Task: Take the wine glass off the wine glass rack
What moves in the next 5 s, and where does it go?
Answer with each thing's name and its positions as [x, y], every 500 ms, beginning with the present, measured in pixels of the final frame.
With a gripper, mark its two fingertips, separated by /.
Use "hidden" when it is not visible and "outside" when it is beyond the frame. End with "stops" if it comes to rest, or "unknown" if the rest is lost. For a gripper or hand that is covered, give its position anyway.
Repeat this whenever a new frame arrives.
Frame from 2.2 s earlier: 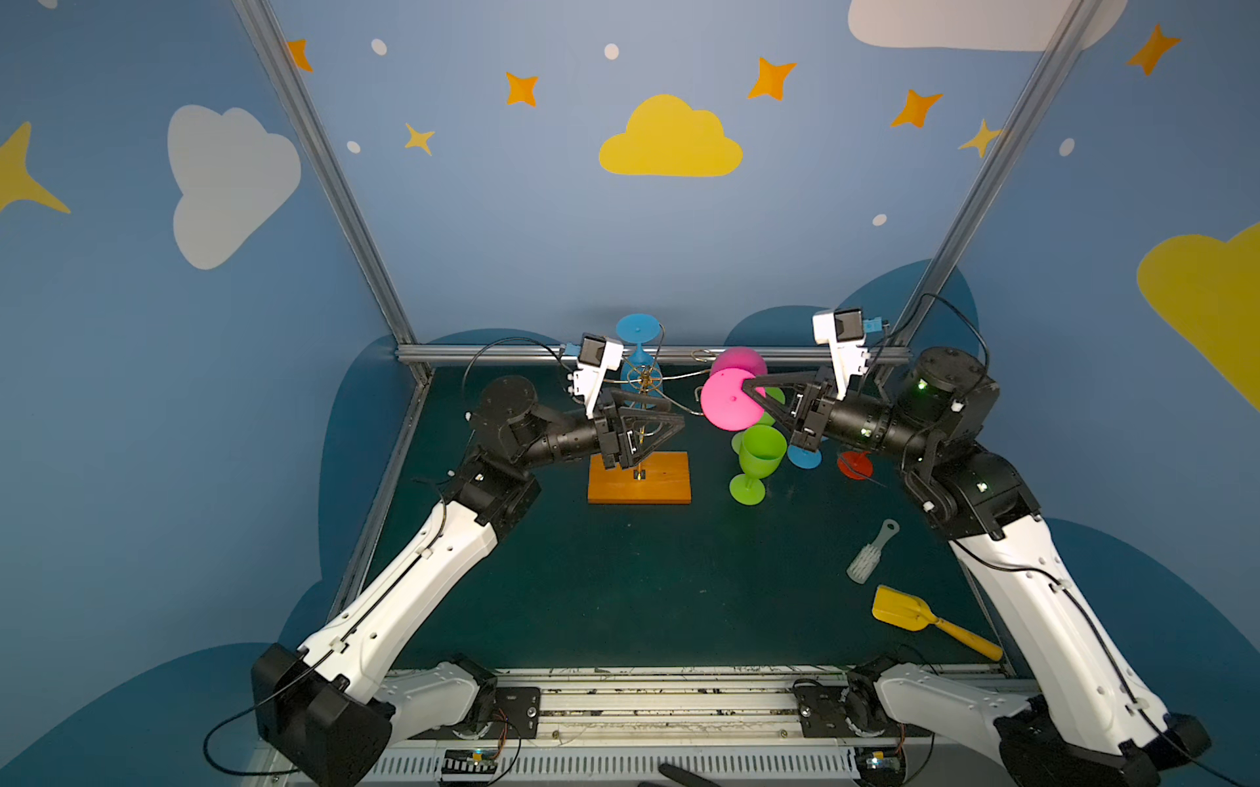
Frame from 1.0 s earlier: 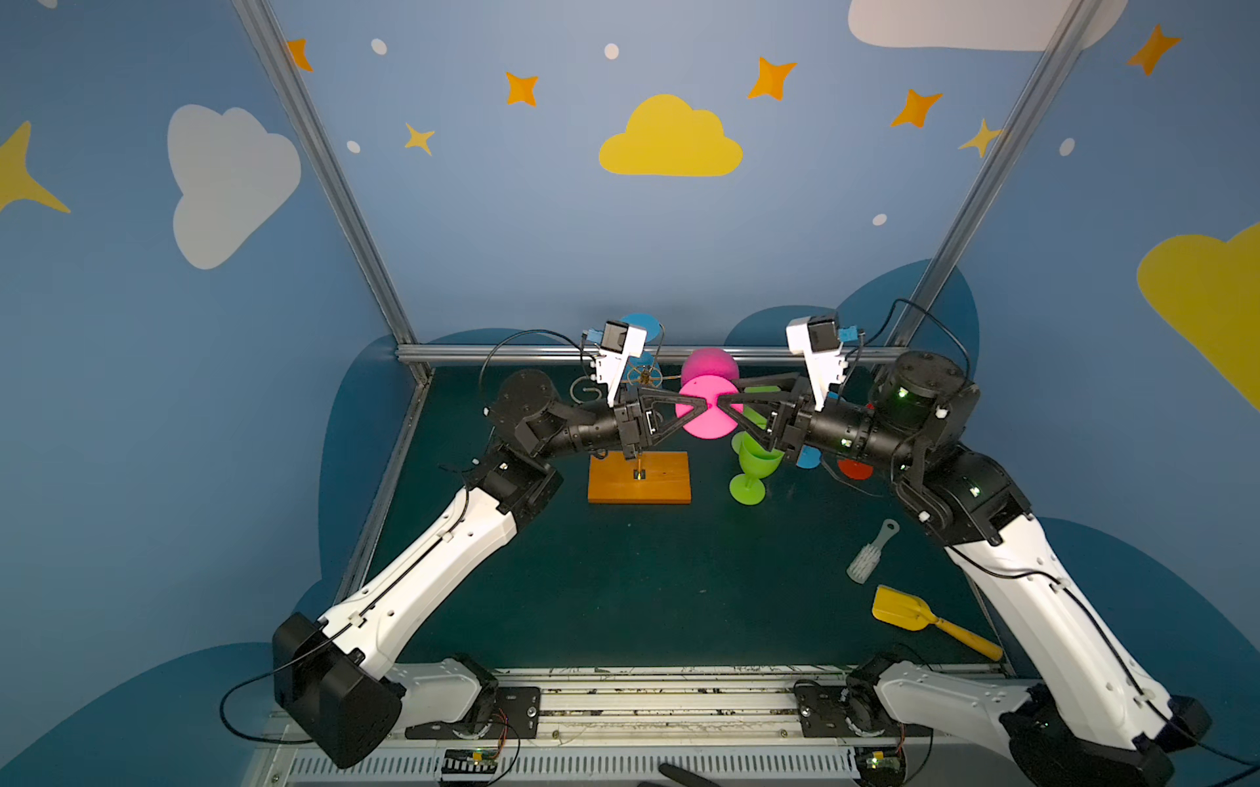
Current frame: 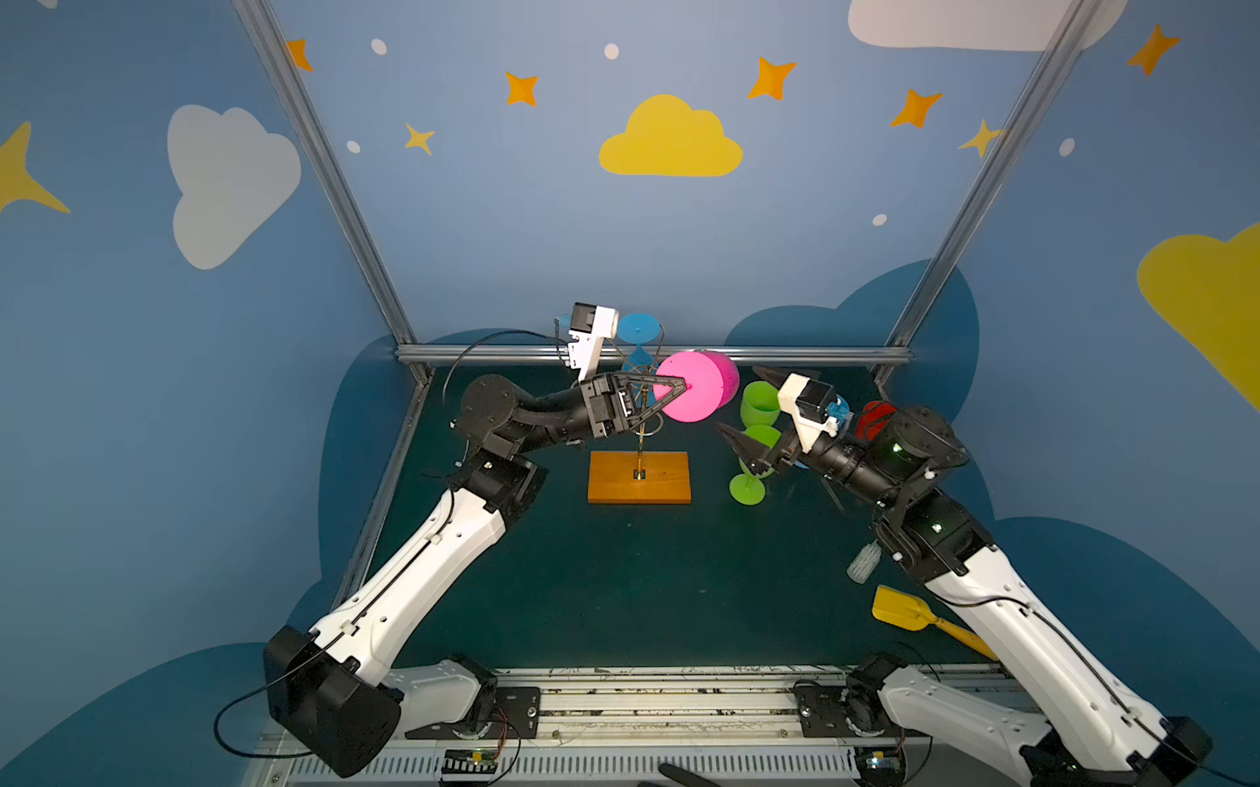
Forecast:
pink wine glass: [699, 384] [696, 384] [692, 380] [696, 381] [704, 377] [747, 396] [758, 429] [740, 447] [723, 461] [723, 447] [713, 434]
left gripper: [687, 388]/[685, 382] [684, 386]/[682, 380] [682, 382]/[680, 376] [684, 382]/[682, 376] [687, 387]/[686, 379] [671, 413]/[667, 393] [687, 425]/[654, 415] [692, 417]/[660, 410] [691, 408]/[665, 402] [666, 399]/[658, 395] [651, 395]/[645, 390]
right gripper: [717, 429]/[754, 368] [704, 423]/[726, 355] [695, 419]/[712, 350] [697, 419]/[717, 352] [693, 412]/[726, 358] [726, 427]/[766, 392] [736, 451]/[778, 430] [719, 466]/[762, 444] [705, 477]/[749, 451] [719, 466]/[753, 430] [734, 451]/[756, 425]

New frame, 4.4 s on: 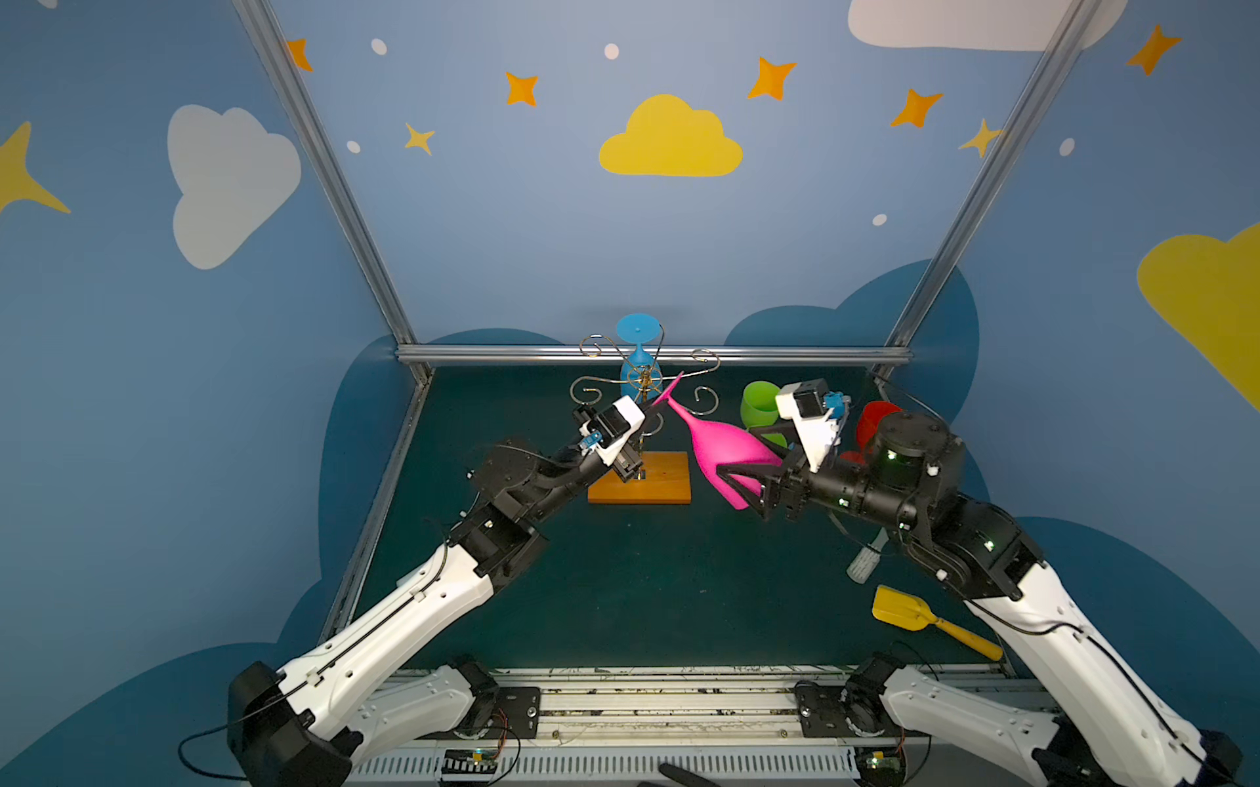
pink wine glass: [724, 449] [715, 436] [705, 424] [719, 415] [741, 460] [742, 537] [744, 531] [738, 523] [732, 516] stops
left gripper: [667, 399]/[659, 395] [653, 396]/[647, 391] [639, 392]/[635, 387] [639, 393]/[599, 371] [552, 393]/[521, 410] [492, 419]/[480, 435] [480, 419]/[467, 439] [478, 419]/[464, 438] [475, 419]/[461, 437] [475, 419]/[461, 437] [518, 359]/[503, 365]
right gripper: [717, 468]/[752, 431] [732, 453]/[756, 426] [747, 438]/[759, 420] [771, 432]/[779, 418] [799, 469]/[806, 456] [780, 527]/[785, 519] [772, 523]/[776, 514] [762, 511]/[766, 502] [752, 499]/[756, 490] [750, 486]/[756, 472] [768, 488]/[770, 471]

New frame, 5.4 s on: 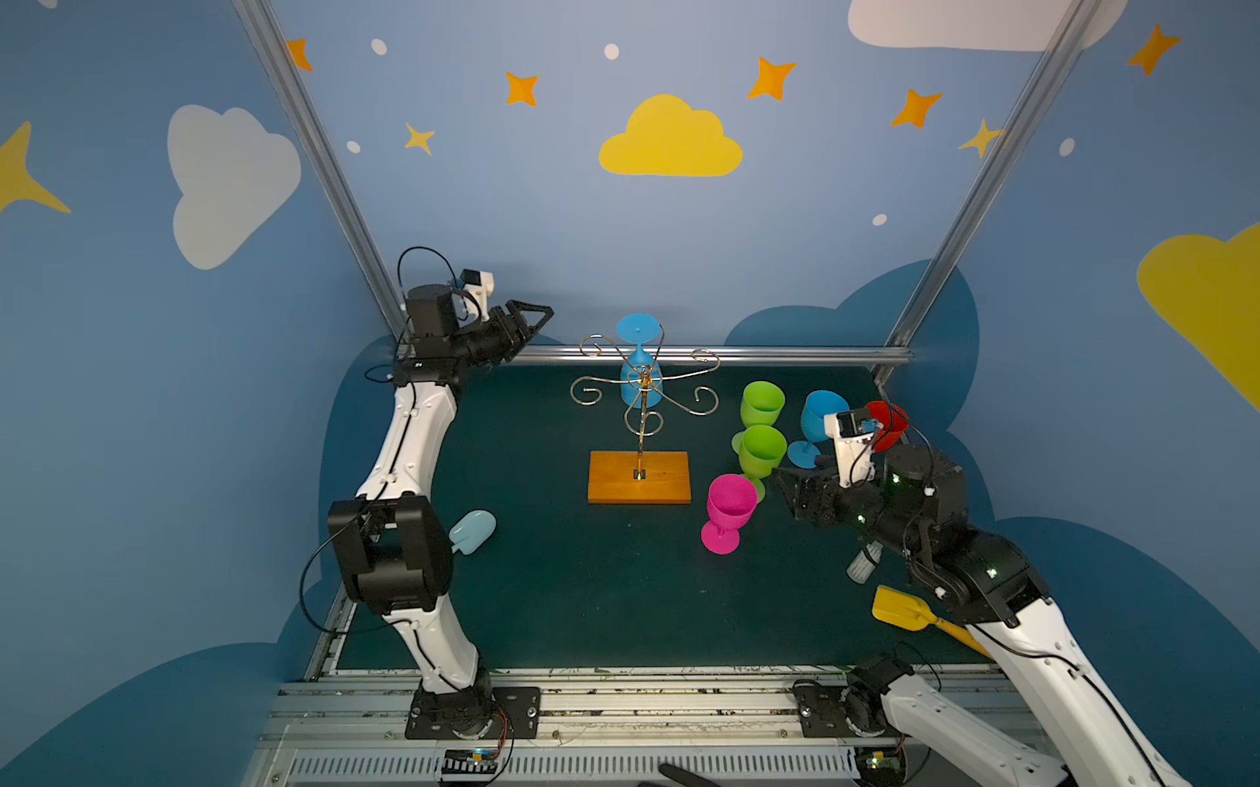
left gripper: [553, 311]/[538, 307] [613, 300]/[597, 296] [633, 307]/[621, 303] [637, 317]/[628, 312] [639, 320]/[631, 314] [634, 319]/[627, 314] [625, 321]/[620, 316] [622, 324]/[620, 319] [621, 325]/[621, 321] [622, 321]/[622, 318] [624, 314]/[624, 310]
right gripper: [782, 490]/[782, 470] [788, 500]/[786, 479] [793, 506]/[790, 484] [795, 508]/[791, 486] [792, 506]/[789, 484] [780, 497]/[778, 475] [763, 483]/[759, 462] stops

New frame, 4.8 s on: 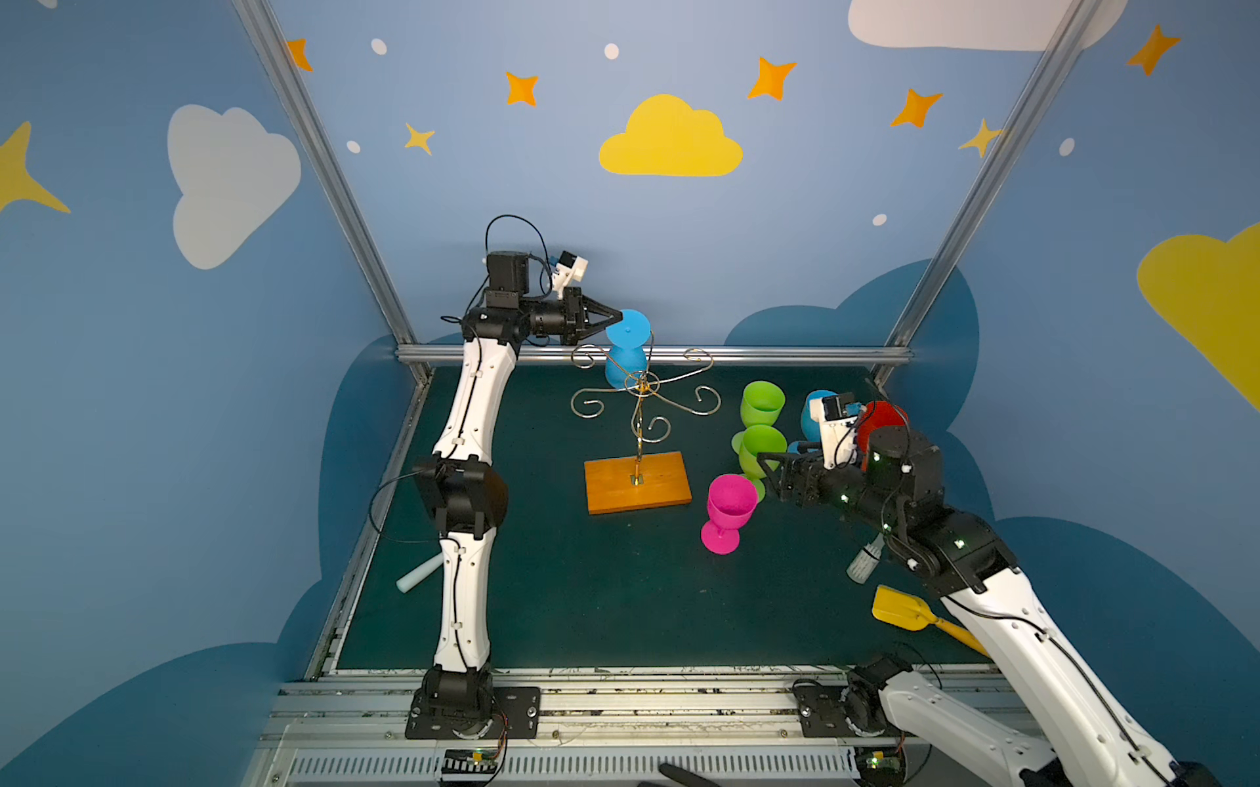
blue wine glass: [628, 350] [630, 342] [644, 344] [642, 348] [636, 354] [610, 344] [594, 321] [593, 278] [625, 271] [673, 308] [688, 318]
left gripper: [622, 317]/[622, 313] [626, 309]/[626, 305] [640, 309]/[640, 305] [640, 317]/[638, 313] [634, 323]/[634, 319] [606, 313]/[606, 309] [584, 290]/[584, 285] [572, 246]/[571, 241] [599, 240]/[597, 234] [650, 273]/[648, 267] [666, 283]/[664, 277]
right gripper: [764, 476]/[760, 454] [768, 476]/[764, 454] [770, 476]/[768, 454] [774, 478]/[772, 456] [776, 480]/[774, 460] [781, 484]/[780, 463] [779, 471]/[788, 449] [768, 434]/[799, 411] [749, 395]/[789, 364] [712, 377]/[748, 324] [683, 361]/[718, 307]

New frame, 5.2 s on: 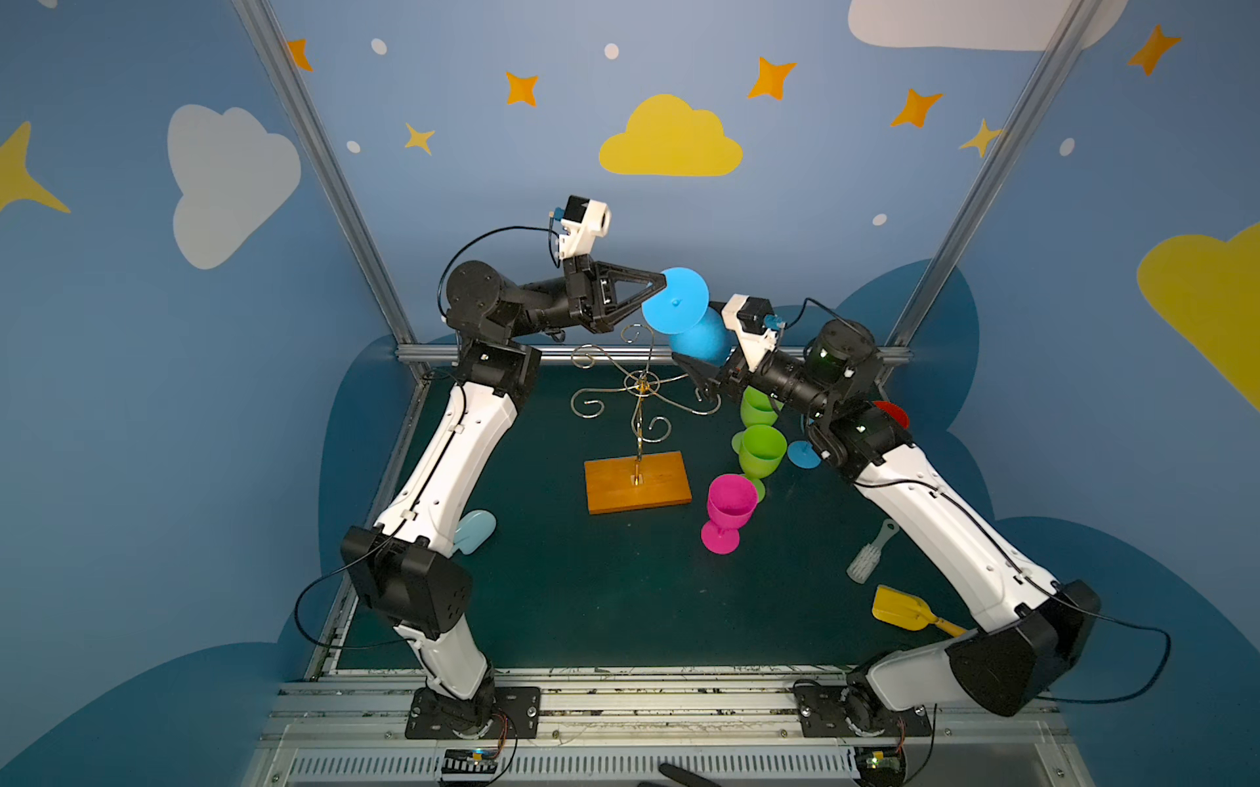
blue wine glass: [687, 317] [702, 317] [730, 336] [732, 352] [716, 361] [700, 369] [694, 371] [695, 374] [705, 376] [723, 380] [708, 445]
left gripper: [667, 283]/[665, 277] [663, 292]/[660, 277] [667, 332]/[652, 305] [661, 349]/[645, 324] [650, 348]/[639, 331] [638, 347]/[632, 338] [634, 347]/[630, 341] [635, 352]/[631, 346] [632, 360]/[610, 344] [615, 370]/[558, 337] [491, 392]/[440, 406]
right gripper: [673, 354]/[709, 305] [688, 359]/[728, 320] [713, 382]/[757, 350] [725, 404]/[769, 371] [729, 419]/[771, 385] [733, 434]/[773, 399] [742, 418]/[779, 390] [737, 390]/[761, 374] [754, 384]/[763, 372] [776, 393]/[786, 379] [757, 439]/[763, 427]

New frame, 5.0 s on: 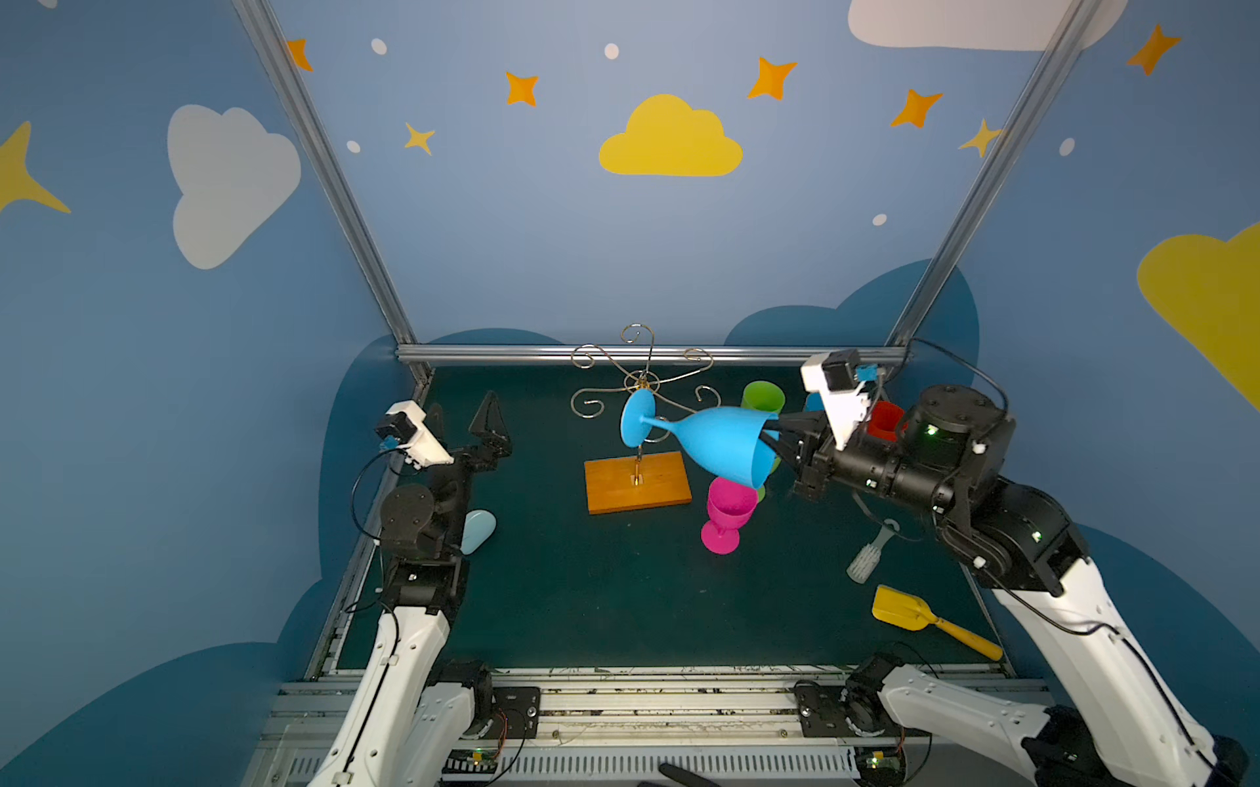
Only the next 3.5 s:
blue wine glass: [709, 441] [691, 507] [675, 559] stops
left gripper: [492, 392]/[441, 405] [479, 396]/[428, 412] [468, 399]/[417, 417] [465, 400]/[414, 418] [469, 408]/[421, 421] [513, 483]/[498, 458] [532, 517]/[528, 483] [538, 529]/[533, 498]
right gripper: [760, 435]/[766, 423] [721, 498]/[721, 486] [685, 550]/[680, 538] [684, 545]/[674, 529] [715, 534]/[702, 507] [780, 522]/[778, 491] [802, 521]/[804, 490] [803, 525]/[805, 494]

